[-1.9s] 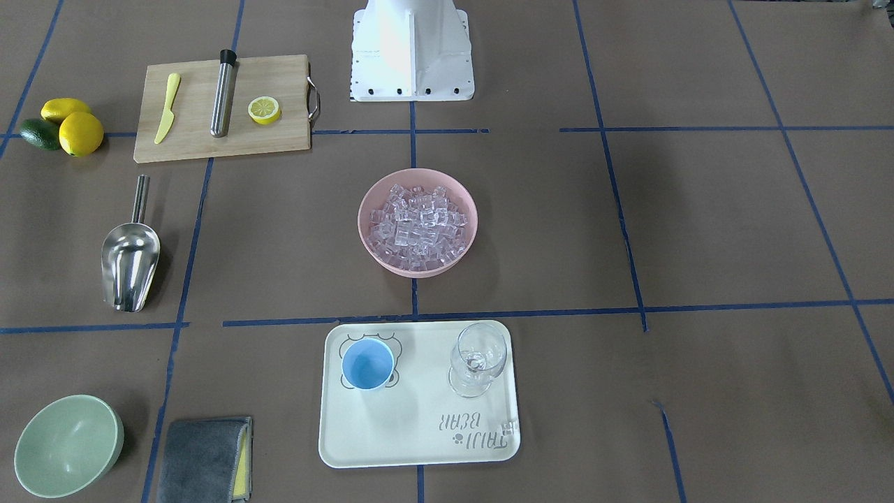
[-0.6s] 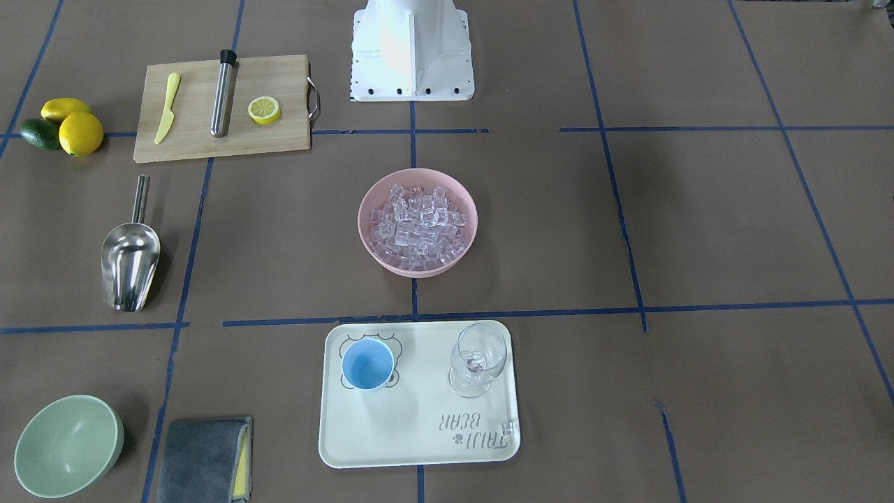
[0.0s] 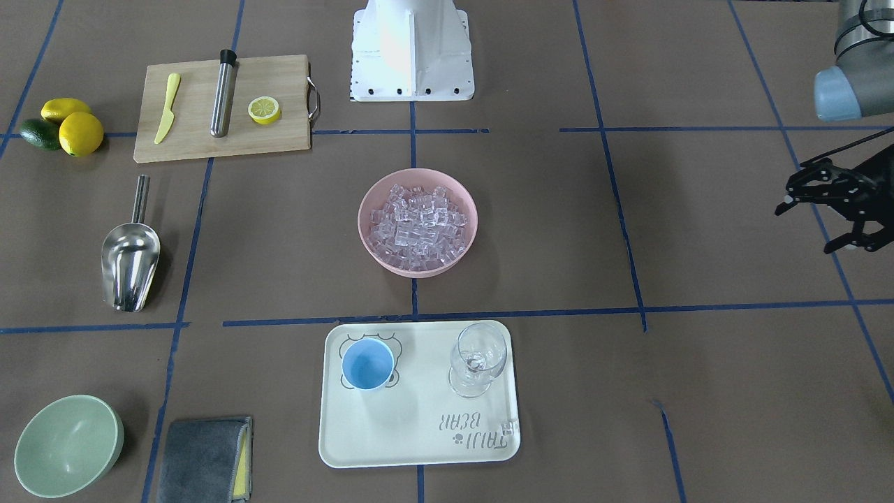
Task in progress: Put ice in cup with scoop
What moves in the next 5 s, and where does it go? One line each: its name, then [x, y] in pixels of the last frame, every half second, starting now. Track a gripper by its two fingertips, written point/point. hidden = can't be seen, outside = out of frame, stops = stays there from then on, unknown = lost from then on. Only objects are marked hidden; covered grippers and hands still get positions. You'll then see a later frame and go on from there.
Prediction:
robot's left gripper: [821, 247]/[776, 212] [667, 235]/[645, 189] [542, 226]/[534, 183] [509, 227]/[502, 186] [496, 228]/[490, 187] stops
robot's right gripper: outside outside [7, 182]/outside [28, 180]/outside [80, 181]/[28, 194] [139, 186]/[87, 193] [157, 184]/[105, 191] [161, 184]/[109, 191] [165, 190]/[114, 196] [166, 194]/[117, 199] [170, 199]/[124, 204]

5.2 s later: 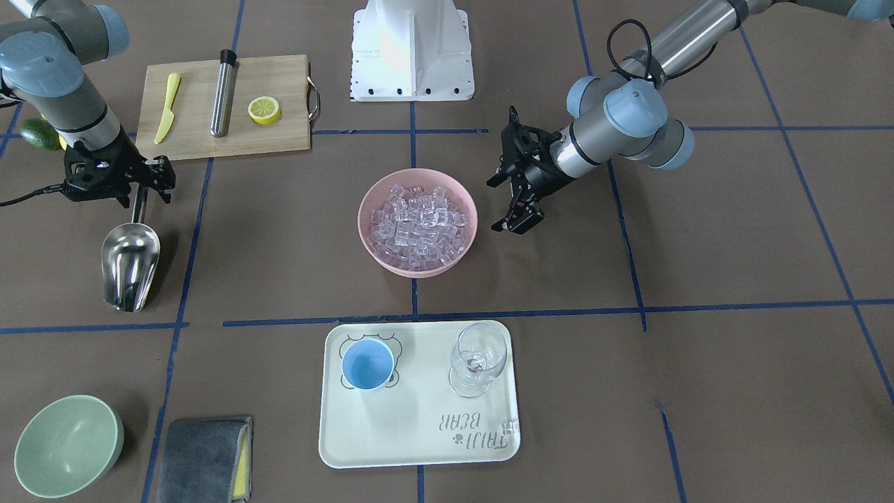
metal ice scoop: [131, 254] [164, 233] [196, 213] [232, 193] [297, 182] [342, 173] [357, 169] [354, 168] [353, 169] [355, 171] [363, 177]
robot's right gripper: [169, 199]/[127, 204] [160, 198]/[148, 199] [180, 172]/[168, 176] [227, 144]/[216, 151] [282, 135]/[272, 143] [307, 131]/[297, 139] [306, 125]/[297, 133] [295, 118]/[287, 126] [301, 117]/[293, 126] [304, 118]/[297, 127] [315, 123]/[308, 132]

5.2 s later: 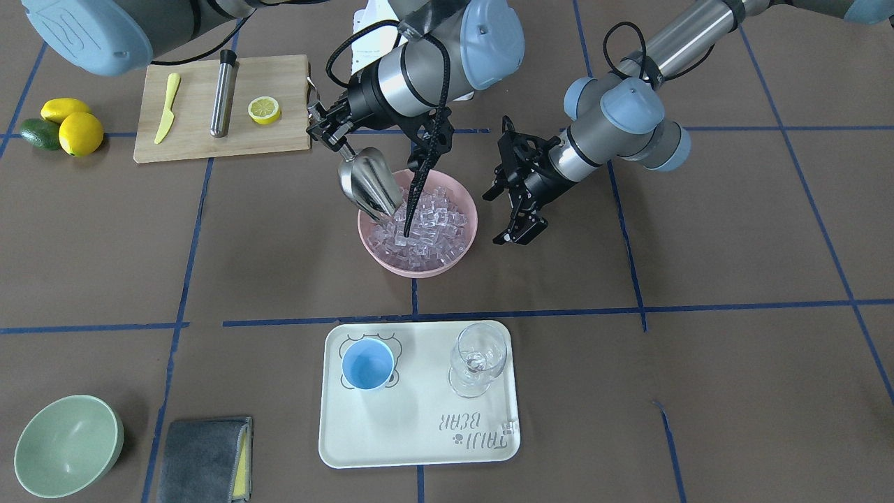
metal ice scoop: [367, 179] [368, 178] [369, 177] [376, 186] [383, 194] [389, 201] [385, 203] [381, 204] [385, 207] stops
robot's right gripper: [319, 124]/[312, 134] [317, 130]/[310, 139] [325, 127]/[319, 136] [334, 134]/[328, 143] [338, 151]/[332, 160] [333, 160]/[327, 170] [326, 162]/[320, 171] [322, 166]/[316, 175] stops

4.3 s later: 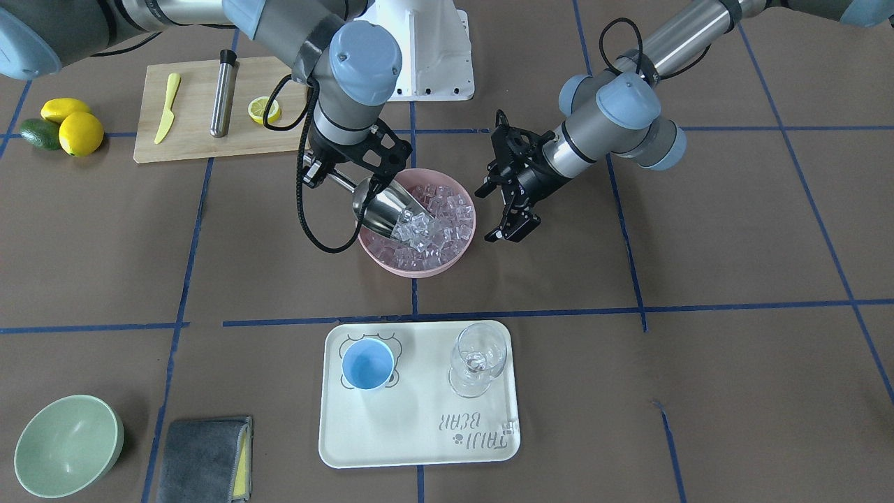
metal ice scoop: [388, 210] [388, 207] [388, 204] [387, 197] [384, 189] [365, 205] [326, 257] [328, 302] stops
small batch of clear ice cubes: [415, 228] [416, 225] [416, 222] [414, 217] [410, 211] [388, 228] [345, 282] [345, 325] [344, 329] [349, 339] [367, 358]
robot's right gripper: [324, 169]/[318, 178] [325, 170]/[318, 179] [331, 171]/[324, 179] [333, 166]/[326, 175] [335, 155]/[328, 165] [318, 158]/[309, 167] [287, 199]/[276, 206] [295, 239]/[282, 246] [287, 234]/[275, 242] [282, 230]/[269, 238] [270, 225]/[257, 234]

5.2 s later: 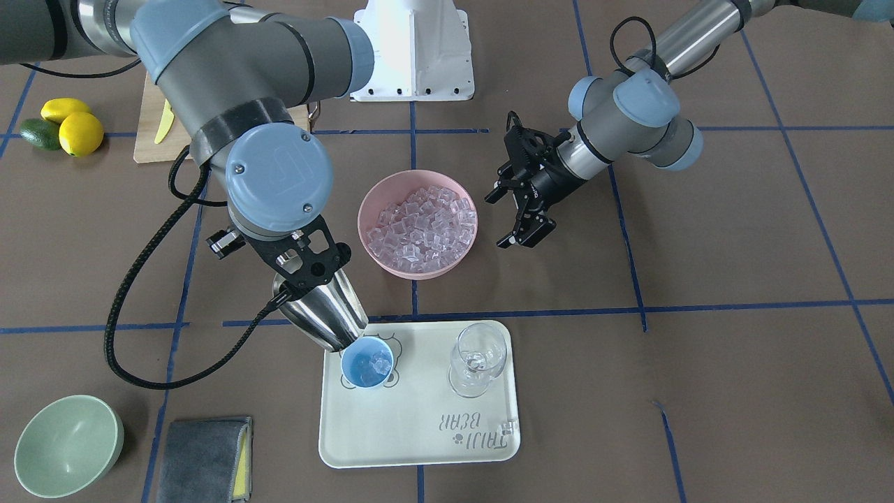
metal ice scoop: [323, 303] [298, 298] [273, 293] [240, 271] [208, 248] [178, 230] [160, 225] stops
robot's left gripper: [500, 248]/[487, 207] [499, 248]/[487, 206] [502, 249]/[490, 207] [512, 252]/[499, 211] [519, 256]/[504, 214] [529, 254]/[516, 210] [538, 247]/[527, 202] [542, 248]/[530, 204] [542, 248]/[529, 204] [543, 249]/[531, 205] [580, 259]/[564, 214]
robot's right gripper: [265, 222]/[252, 231] [259, 220]/[246, 229] [242, 215]/[228, 221] [255, 193]/[242, 194] [243, 194]/[231, 193] [204, 175]/[192, 174] [186, 172]/[175, 171] [179, 175]/[168, 174] [182, 175]/[170, 174] [193, 174]/[152, 172] [163, 177]/[113, 174]

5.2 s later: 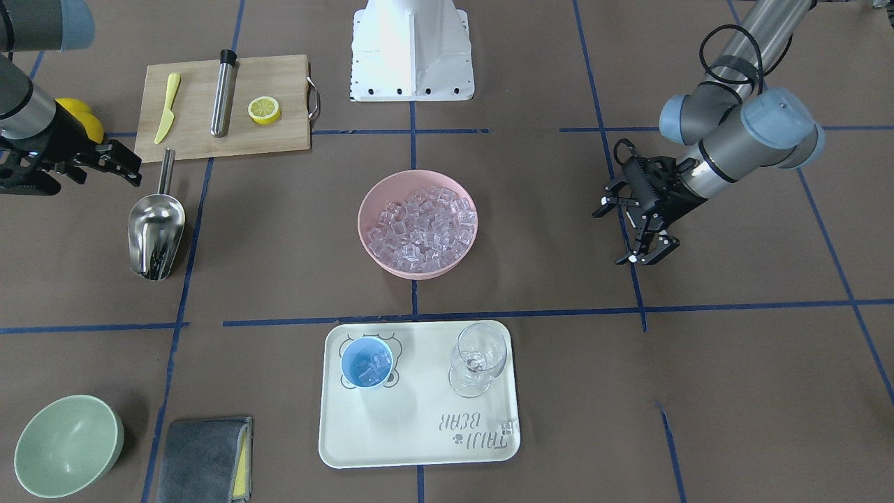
robot's left gripper: [617, 263]/[596, 220] [744, 264]/[707, 228] [887, 245]/[832, 223] outside/[888, 202] outside/[882, 189] outside outside outside outside outside outside
robot's right gripper: [138, 182]/[86, 180] [52, 206]/outside [24, 217]/outside outside outside outside outside outside stops

